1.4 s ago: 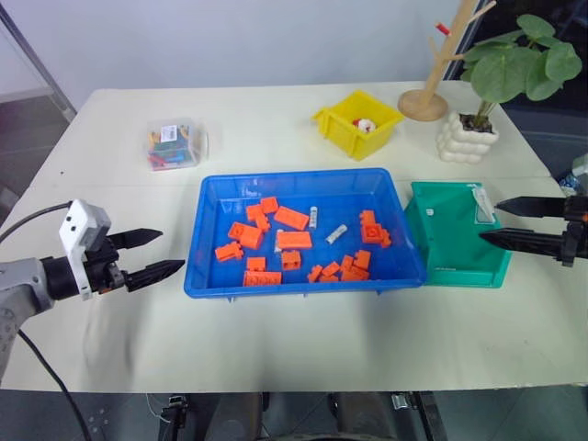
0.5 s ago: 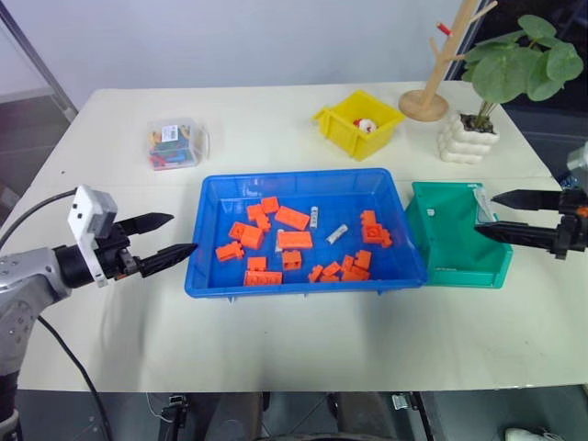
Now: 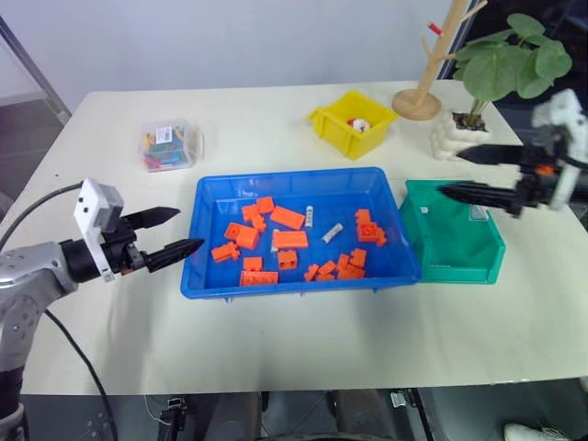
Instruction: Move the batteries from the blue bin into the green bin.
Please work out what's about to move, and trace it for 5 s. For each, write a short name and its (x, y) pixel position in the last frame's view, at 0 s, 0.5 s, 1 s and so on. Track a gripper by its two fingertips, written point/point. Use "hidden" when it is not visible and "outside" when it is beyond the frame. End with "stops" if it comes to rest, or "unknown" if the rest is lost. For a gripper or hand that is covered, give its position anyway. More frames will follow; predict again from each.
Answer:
long orange brick: (289, 240) (289, 240) (289, 240) (289, 240) (289, 240) (288, 240) (287, 240) (286, 240) (285, 223) (258, 192) (257, 255)
square orange brick: (287, 260) (287, 260) (287, 260) (287, 259) (286, 256) (284, 257) (280, 259) (277, 261) stops
long orange brick: (287, 218) (287, 218) (287, 218) (287, 218) (286, 218) (284, 218) (282, 217) (279, 216) stops
left gripper: (181, 211)/(205, 241) (183, 213)/(209, 241) (185, 214)/(214, 241) (187, 214)/(217, 241) (186, 214)/(217, 240) (185, 213)/(216, 239) (184, 212)/(216, 238) (184, 212)/(216, 237) (183, 213)/(216, 238) (187, 213)/(220, 239) (155, 205)/(189, 229)
right gripper: (456, 154)/(437, 188) (392, 178)/(381, 214) (328, 201)/(324, 239) (288, 211)/(288, 252) (290, 208)/(287, 245) (290, 215)/(290, 252) (290, 221)/(289, 251) (289, 227)/(288, 250) (290, 214)/(287, 234) (264, 185)/(259, 206) (258, 243)/(257, 267)

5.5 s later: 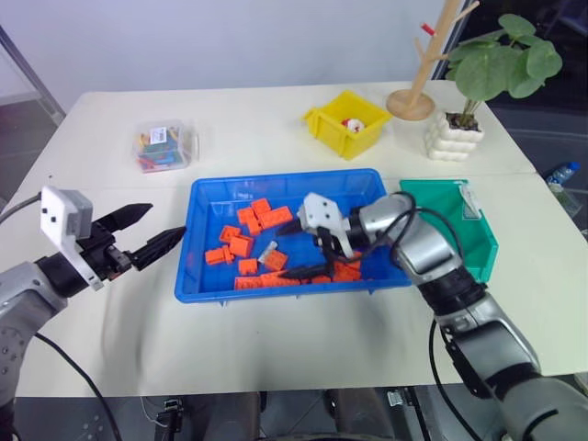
white battery: (267, 252) (267, 252) (267, 252) (266, 252) (266, 252) (264, 251) (266, 238) hidden hidden (448, 243) (443, 247)
square orange brick: (275, 261) (275, 260) (279, 252) (280, 251) (280, 251) (302, 261) (307, 263) stops
long orange brick: (251, 283) (251, 283) (236, 276) (232, 276) stops
left gripper: (153, 205)/(187, 228) (157, 208)/(190, 230) (164, 210)/(197, 232) (167, 216)/(200, 238) (176, 250)/(198, 286) (176, 241)/(199, 278) (178, 234)/(201, 271) (218, 198)/(237, 233) (254, 180)/(270, 215) (263, 175)/(277, 208) (241, 173)/(256, 205)
right gripper: (275, 232)/(277, 275) (263, 216)/(260, 255) (273, 227)/(269, 266) (264, 232)/(262, 273) (263, 233)/(261, 275) (256, 245)/(256, 261) (255, 235)/(256, 245) (290, 188)/(289, 198) (397, 184)/(393, 193) (447, 206)/(435, 226) (413, 129)/(385, 166)

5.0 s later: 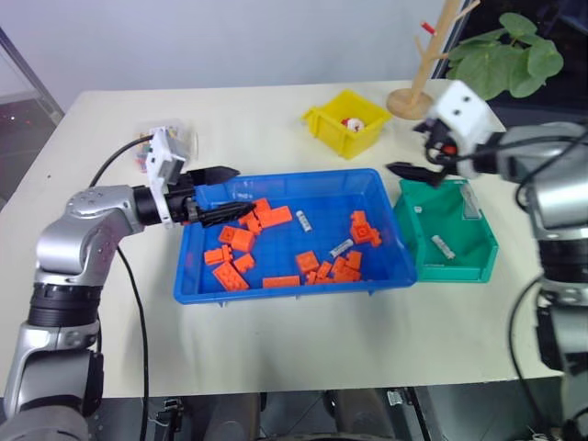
white battery: (304, 220) (304, 220) (304, 220) (300, 221) (363, 195) (426, 169) (431, 218) (431, 240) stops
left gripper: (241, 173)/(256, 205) (212, 206)/(231, 243) (210, 203)/(230, 241) (205, 198)/(229, 235) (243, 191)/(261, 228) (280, 185)/(294, 220) (282, 185)/(295, 220) (271, 192)/(283, 230) (255, 201)/(270, 238) (248, 204)/(268, 240) (245, 204)/(268, 239)
right gripper: (413, 129)/(385, 166) (331, 186)/(306, 211) (309, 204)/(286, 232) (300, 217)/(294, 225) (363, 192)/(356, 200) (426, 166)/(419, 175) (455, 181)/(429, 203) (424, 178)/(399, 215) (364, 206)/(360, 250) (342, 216)/(342, 257) (335, 221)/(338, 256)

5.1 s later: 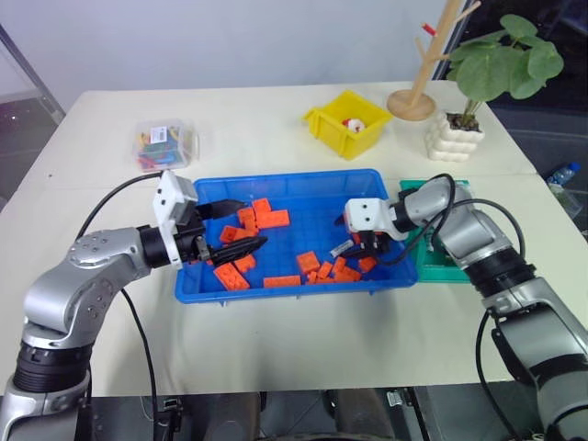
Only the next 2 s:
white battery: (431, 240) (431, 240) (435, 242) (446, 245) (448, 244)
white battery: (342, 247) (340, 239) (392, 168) (426, 238) (437, 265)
left gripper: (244, 204)/(268, 239) (238, 198)/(260, 236) (287, 163)/(304, 199) (290, 164)/(305, 199) (287, 160)/(302, 193)
right gripper: (334, 222)/(338, 255) (336, 233)/(337, 243) (394, 164)/(390, 175) (442, 186)/(425, 217) (461, 186)/(439, 222)

